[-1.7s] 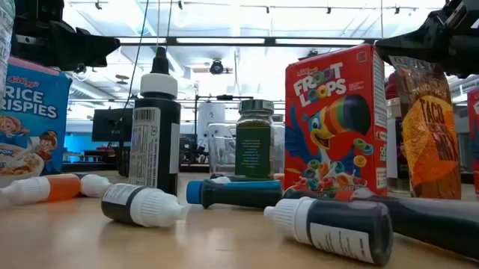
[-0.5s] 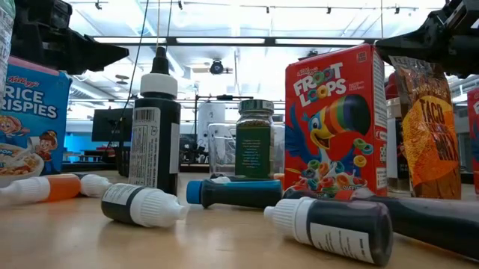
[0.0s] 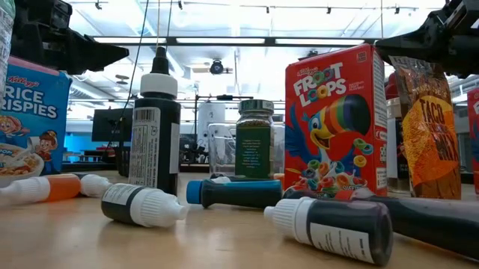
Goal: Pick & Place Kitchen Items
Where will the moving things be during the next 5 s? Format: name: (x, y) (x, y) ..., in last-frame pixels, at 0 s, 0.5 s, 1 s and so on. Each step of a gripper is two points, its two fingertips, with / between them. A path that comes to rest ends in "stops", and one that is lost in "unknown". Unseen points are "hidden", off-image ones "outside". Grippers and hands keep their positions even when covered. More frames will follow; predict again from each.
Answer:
robot's left gripper: (129, 55)/(127, 55) (129, 55)/(127, 55) (129, 55)/(127, 54) outside outside outside outside (168, 18)/(166, 12) (186, 37)/(182, 32) (196, 17)/(193, 6) (177, 3)/outside
robot's right gripper: (374, 48)/(371, 54) (374, 48)/(371, 54) (374, 48)/(371, 54) (374, 48)/(371, 54) (374, 48)/(371, 54) (380, 17)/(377, 22) (395, 3)/(397, 5) outside outside outside outside/(307, 2)

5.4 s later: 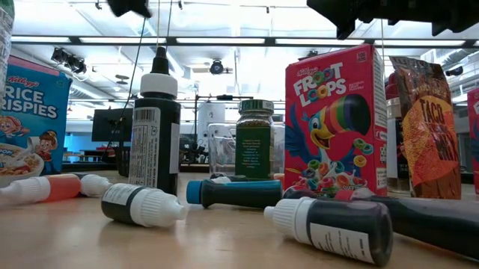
blue Rice Krispies box: (27, 123) (27, 123) (27, 123) (29, 122) (25, 123) (34, 124) (53, 122) (85, 110) (163, 72) (213, 70) (223, 99)
robot's left gripper: (145, 21)/(141, 7) (96, 57)/(97, 39) (61, 70)/(67, 57) (39, 74)/(46, 63) (17, 92)/(22, 86) (30, 99)/(30, 93) (51, 101)/(53, 99) (101, 88)/(103, 85) (168, 47)/(171, 44) (215, 53)/(216, 50) (223, 99)/(224, 99)

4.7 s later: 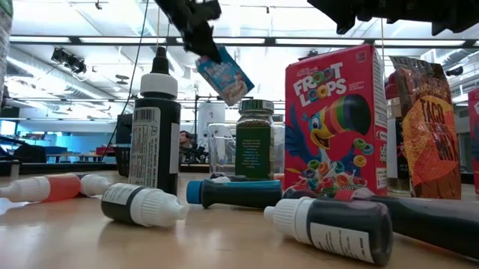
blue Rice Krispies box: (225, 75) (222, 115) (222, 148) (229, 151) stops
robot's left gripper: (219, 65)/(221, 64) (227, 119)/(227, 120) (221, 131)/(221, 133) (221, 128)/(219, 133) (225, 119)/(223, 128) (230, 94)/(230, 102) (218, 13)/(219, 8) outside outside outside (168, 12)/outside
robot's right gripper: outside/(307, 0) outside/(306, 9) outside/(306, 15) (315, 3)/(307, 20) (316, 10)/(307, 26) (316, 9)/(307, 25) (316, 8)/(307, 25) (315, 9)/(306, 26) (315, 10)/(306, 26) outside/(305, 10) outside

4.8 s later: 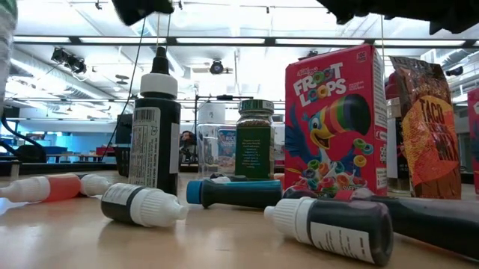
green Apple Jacks box: (1, 64) (1, 64) (1, 64) (1, 64) (69, 43) (137, 22) (205, 2) (224, 36) (229, 75) (231, 124) (225, 146)
robot's left gripper: (167, 14)/outside outside outside outside outside outside outside (231, 23)/(233, 17) (234, 66)/(233, 64) (237, 112)/(237, 111) (230, 132)/(229, 132)
robot's right gripper: outside outside outside outside outside outside outside outside outside outside/(284, 17) (289, 1)/(282, 19)

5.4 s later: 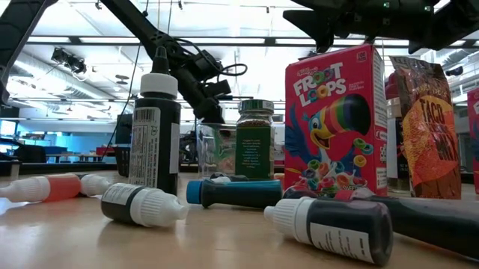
red Froot Loops box: (335, 124) (335, 124) (335, 124) (335, 124) (335, 124) (335, 124) (335, 124) (338, 125) (344, 127) (316, 98) (272, 54)
dark tube with blue cap: (235, 194) (235, 194) (235, 194) (235, 194) (235, 194) (235, 194) (235, 194) (235, 194) (235, 194) (232, 196) (227, 200)
robot's left gripper: (229, 133)/(229, 133) (221, 129)/(221, 134) (223, 93)/(224, 96) (207, 20)/(202, 10) outside (168, 5)/outside (178, 26)/(166, 16) (176, 22)/(163, 11) (178, 24)/(166, 14) stops
robot's right gripper: outside/(283, 14) outside/(283, 14) outside/(283, 12) outside outside outside/(261, 2) outside/(303, 39) (322, 49)/(321, 83) (332, 80)/(329, 101) (308, 58)/(306, 75) outside

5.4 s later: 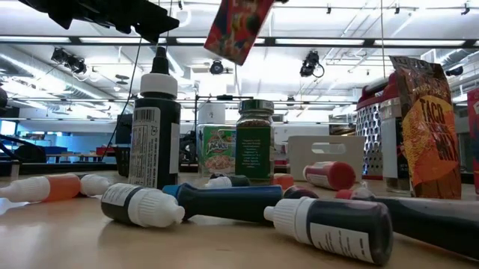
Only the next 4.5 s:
red Froot Loops box: (239, 21) (237, 73) (241, 112) (245, 139) (246, 148) stops
robot's left gripper: (178, 24)/(167, 15) (178, 23)/(167, 15) (178, 24)/(167, 16) (178, 24)/(167, 16) (178, 24)/(167, 15) (178, 24)/(167, 15) (178, 24)/(167, 15) (178, 24)/(166, 15) (181, 16)/(170, 7) (183, 1)/outside
robot's right gripper: outside/(242, 4) (237, 59)/(238, 60) (242, 106)/(241, 107) (245, 126)/(245, 127) (245, 127)/(246, 129) (241, 110)/(242, 110) (245, 50)/(245, 61) (279, 23)/(274, 45) (399, 14)/(399, 51) outside

